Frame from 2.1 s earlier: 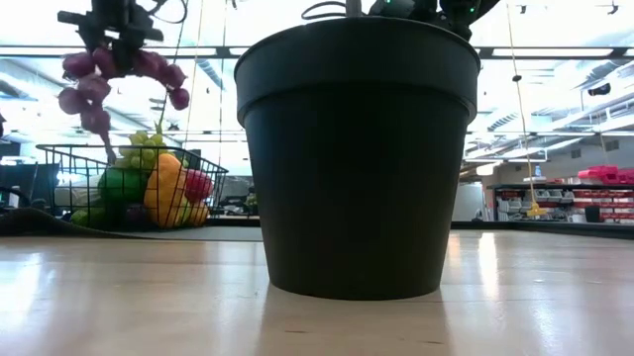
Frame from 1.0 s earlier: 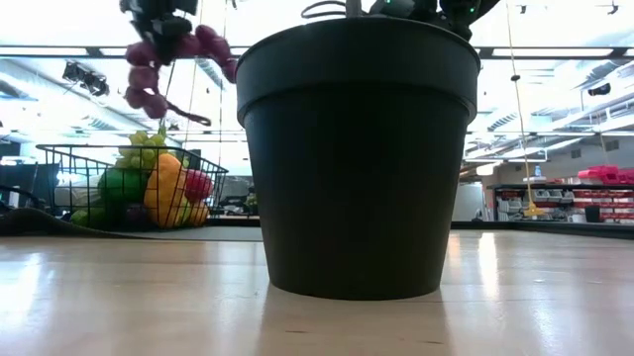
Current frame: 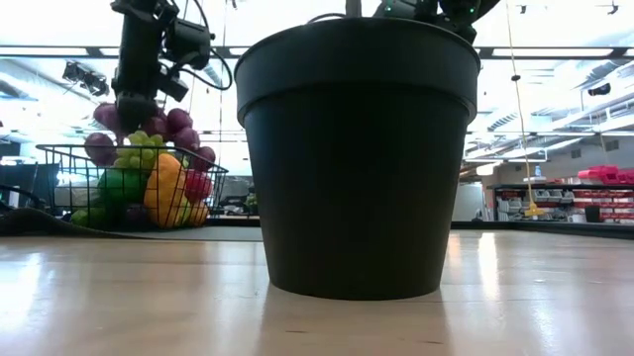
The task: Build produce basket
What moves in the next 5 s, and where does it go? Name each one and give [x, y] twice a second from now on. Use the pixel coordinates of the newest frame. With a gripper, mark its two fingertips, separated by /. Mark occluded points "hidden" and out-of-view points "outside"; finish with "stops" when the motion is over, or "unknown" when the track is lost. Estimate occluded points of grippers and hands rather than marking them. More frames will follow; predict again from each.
robot's left gripper: [128, 127]/[129, 137] [143, 96]/[150, 104] [142, 87]/[151, 93] [178, 50]/[195, 48] [229, 29]/[245, 18] [240, 31]/[254, 18] [230, 28]/[244, 12] [220, 20]/[234, 1] [225, 12]/outside [225, 7]/outside [225, 7]/outside
robot's right gripper: [363, 105]/[371, 131] [363, 111]/[372, 135] [363, 112]/[372, 135] [371, 120]/[386, 143] [476, 150]/[504, 157] [512, 134]/[549, 141] outside outside outside outside outside

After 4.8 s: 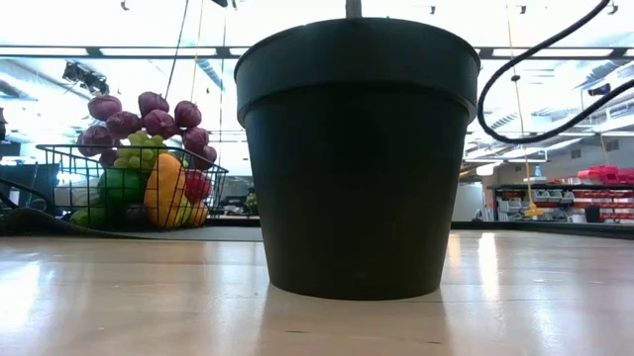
green cucumber: hidden hidden hidden hidden hidden [563, 177] [489, 149] hidden hidden hidden hidden
robot's left gripper: [225, 7]/outside [223, 6]/outside outside outside outside [242, 16]/[253, 7] [282, 47]/[293, 38] [322, 33]/[328, 17] [331, 67]/[344, 45] [357, 70]/[374, 44] [354, 77]/[362, 67]
robot's right gripper: outside outside outside outside outside [534, 180]/[554, 187] [424, 90]/[435, 101] [385, 48]/[390, 61] [379, 28]/[381, 42] [372, 29]/[374, 42] [372, 30]/[374, 45]

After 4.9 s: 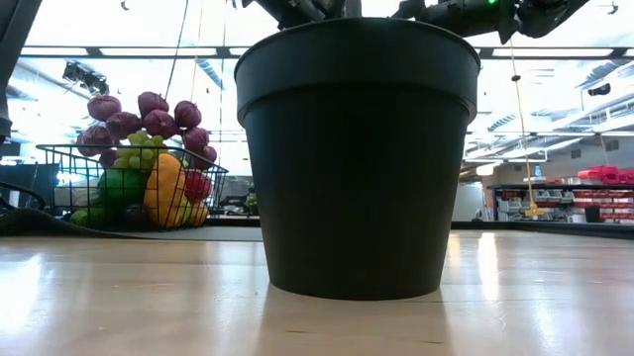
green cucumber: hidden hidden hidden [202, 119] [176, 139] [168, 152] stops
robot's left gripper: [353, 78]/[364, 65] [332, 90]/[340, 82] [231, 117]/[240, 118] [170, 118]/[176, 121] [137, 138]/[142, 141] [161, 112]/[170, 116] [242, 78]/[255, 68] [289, 70]/[292, 50] [344, 97]/[344, 74] [369, 102]/[363, 73] [406, 118]/[391, 98]
robot's right gripper: [373, 29]/[375, 43] [368, 39]/[375, 65] [365, 33]/[372, 65] [364, 37]/[372, 69] [363, 36]/[371, 68] [363, 42]/[372, 74] [390, 109]/[410, 137] [496, 164]/[525, 177] [588, 142]/[631, 157] [625, 118]/outside [631, 94]/outside

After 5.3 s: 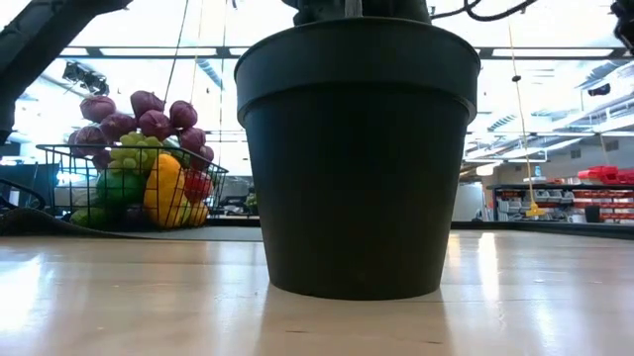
robot's left gripper: [417, 149]/[402, 133] [395, 171]/[382, 155] [390, 183]/[389, 173] [372, 192]/[372, 181] [373, 205]/[374, 194] [366, 206]/[374, 195] [363, 168]/[370, 159] [358, 157]/[360, 150] [360, 159]/[367, 152] [347, 167]/[357, 159] [357, 166]/[374, 152]

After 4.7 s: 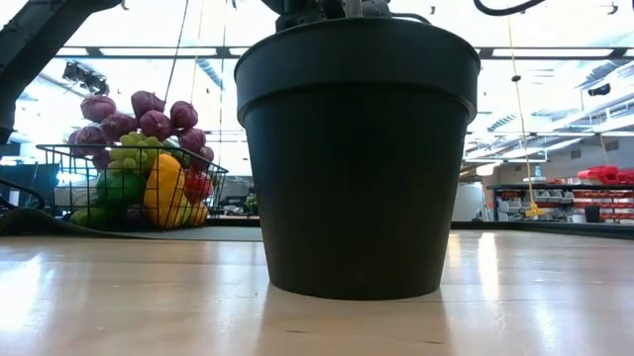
small orange fruit: hidden hidden hidden hidden hidden [264, 199] [246, 171] [228, 142] [207, 124] [181, 142] hidden
robot's left gripper: [347, 168]/[360, 157] [357, 166]/[379, 150] [372, 166]/[382, 154] [366, 203]/[375, 198] [350, 218]/[351, 218] [287, 211]/[278, 211] [265, 171]/[253, 172] [246, 117]/[248, 120] [213, 124]/[223, 130] [180, 145]/[192, 150] [152, 170]/[162, 176]
robot's right gripper: outside outside outside outside outside outside outside outside outside [566, 96]/[627, 145] [547, 107]/[603, 148]

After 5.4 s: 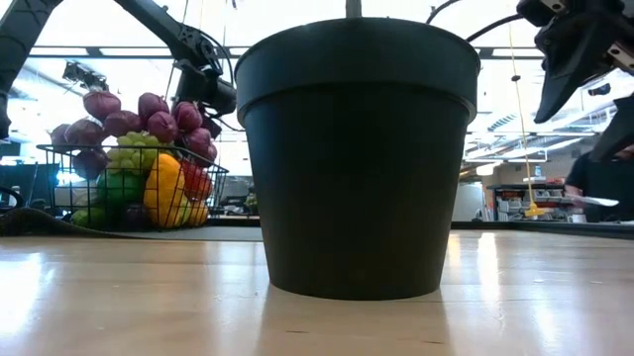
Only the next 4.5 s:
robot's left gripper: [165, 163]/[175, 169] [179, 163]/[183, 169] [185, 115]/[195, 124] [191, 64]/[214, 68] [234, 33]/[252, 18] outside [196, 32]/[196, 32] [179, 50]/[179, 50] [161, 63]/[161, 63] [166, 83]/[166, 83]
robot's right gripper: [538, 116]/[593, 154] [533, 123]/[587, 158] [546, 127]/[595, 161] [510, 64]/[548, 107] [480, 30]/[505, 70] [480, 41]/[485, 53] [486, 52]/[487, 53] [496, 85]/[496, 86] [489, 85]/[489, 85] [505, 85]/[505, 85]

